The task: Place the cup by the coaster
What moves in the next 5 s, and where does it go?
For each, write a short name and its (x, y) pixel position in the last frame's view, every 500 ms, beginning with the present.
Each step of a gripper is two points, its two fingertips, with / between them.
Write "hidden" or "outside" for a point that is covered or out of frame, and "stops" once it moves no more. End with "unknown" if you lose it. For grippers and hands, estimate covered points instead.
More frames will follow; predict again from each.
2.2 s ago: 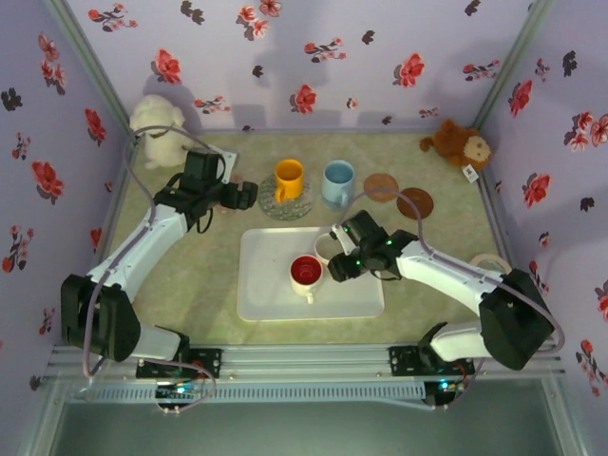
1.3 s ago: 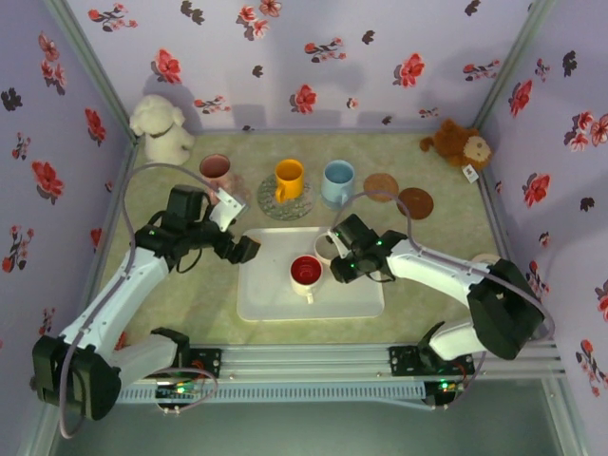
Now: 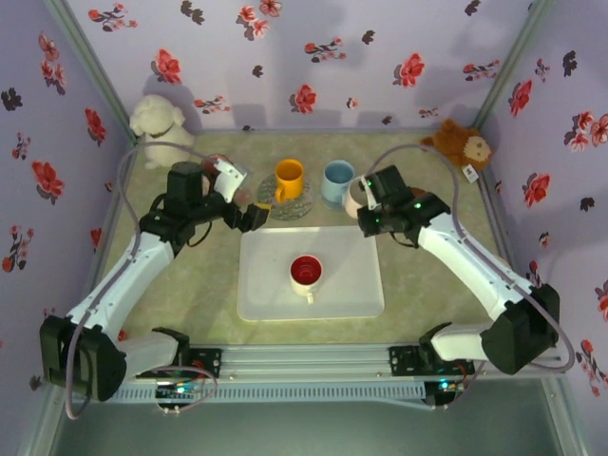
white mug: (359, 198) hidden hidden hidden hidden (390, 162) (391, 158) (384, 165) (378, 175) (379, 178) (381, 182)
robot's left gripper: (245, 184)/(268, 207) (259, 158)/(282, 178) (270, 159)/(292, 178) (269, 161)/(292, 179) (265, 168)/(289, 185) (263, 168)/(287, 185) (261, 172)/(285, 190) (255, 182)/(279, 201) (249, 191)/(273, 212) stops
robot's right gripper: (365, 220)/(370, 219) (380, 197)/(385, 196) (389, 183)/(393, 183) (397, 172)/(401, 172) (392, 171)/(396, 171) (386, 180)/(390, 180) (385, 180)/(389, 180) (381, 183)/(386, 183) (377, 200)/(382, 199) stops

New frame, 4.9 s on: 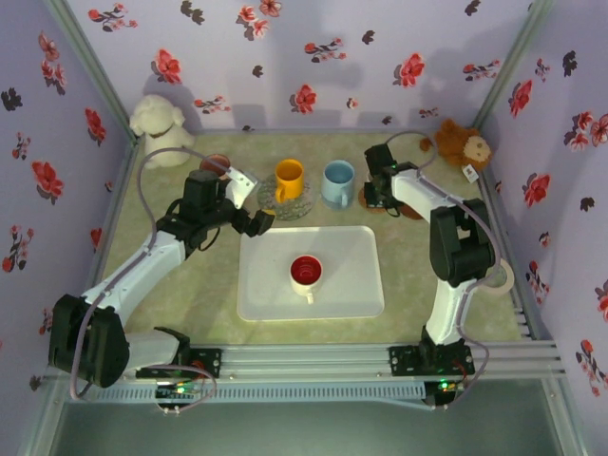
robot's left gripper: (248, 191)/(273, 213) (248, 191)/(273, 213) (249, 191)/(273, 212) (247, 190)/(272, 211) (246, 184)/(272, 205) (239, 200)/(264, 223) (234, 220)/(258, 244) (231, 230)/(255, 255) stops
robot's right gripper: (378, 202)/(383, 202) (378, 202)/(383, 202) (376, 202)/(388, 203) (375, 199)/(405, 202) (383, 193)/(419, 195) (357, 230)/(392, 219) (334, 287)/(366, 269) (310, 305)/(338, 290) (311, 300)/(331, 292) (312, 298)/(325, 293) (314, 295)/(322, 292)

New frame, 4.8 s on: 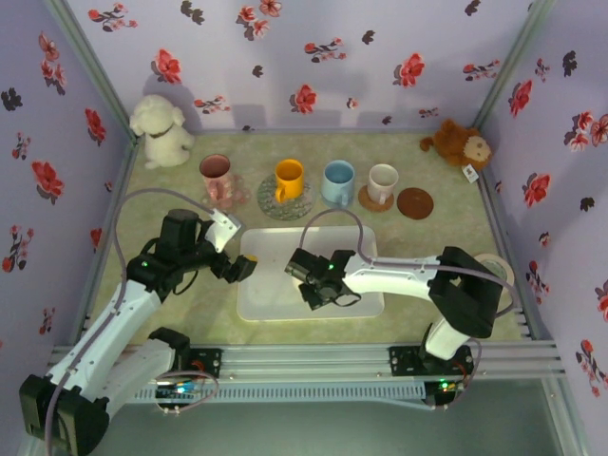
white mug with red interior: (306, 276) (308, 272) (316, 265) (330, 252) (333, 248) (332, 245) (343, 237) (370, 220) (398, 203) (417, 191) (430, 182)
robot's left gripper: (232, 234)/(255, 259) (232, 235)/(255, 259) (232, 235)/(255, 259) (237, 231)/(260, 254) (239, 230)/(262, 253) (240, 231)/(262, 253) (241, 228)/(264, 250) (247, 219)/(269, 244) (268, 202)/(287, 228) (289, 193)/(308, 219) (297, 186)/(315, 211)
robot's right gripper: (315, 296)/(320, 294) (315, 291)/(319, 289) (327, 281)/(332, 279) (341, 271)/(346, 269) (337, 265)/(347, 262) (338, 262)/(343, 260) (339, 260)/(344, 259) (354, 245)/(359, 244) (394, 221)/(400, 221) (417, 216)/(422, 217) (420, 201)/(425, 202)

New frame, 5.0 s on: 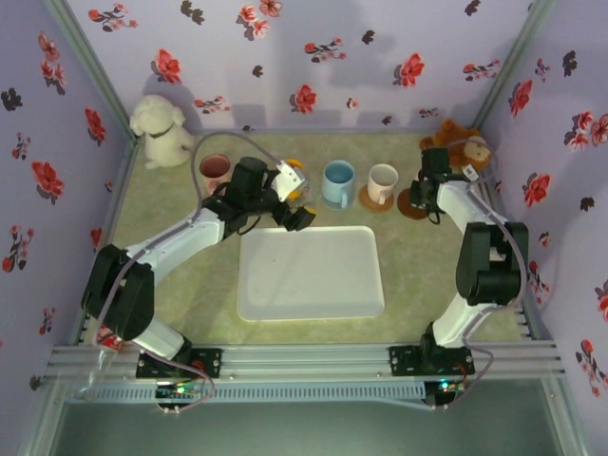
robot's right gripper: (420, 201)/(425, 203) (417, 200)/(422, 202) (414, 200)/(419, 201) (413, 201)/(417, 202) (413, 204)/(418, 205) (414, 205)/(419, 206) (414, 205)/(419, 206) (413, 206)/(418, 207) (410, 206)/(421, 208) (410, 203)/(427, 207) (413, 188)/(447, 197)

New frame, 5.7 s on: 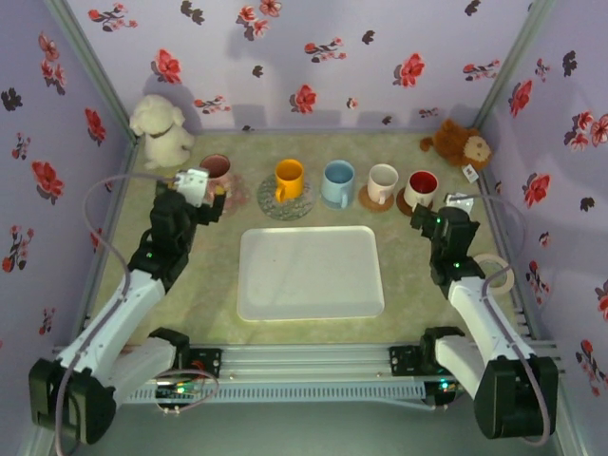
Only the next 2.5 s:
robot's left gripper: (175, 178)/(215, 187) (145, 223)/(183, 218) (145, 230)/(180, 221) (150, 215)/(183, 206) (161, 216)/(194, 210) (162, 216)/(194, 210)
robot's right gripper: (427, 207)/(462, 218) (437, 217)/(470, 232) (431, 217)/(462, 231) (416, 208)/(448, 217) stops

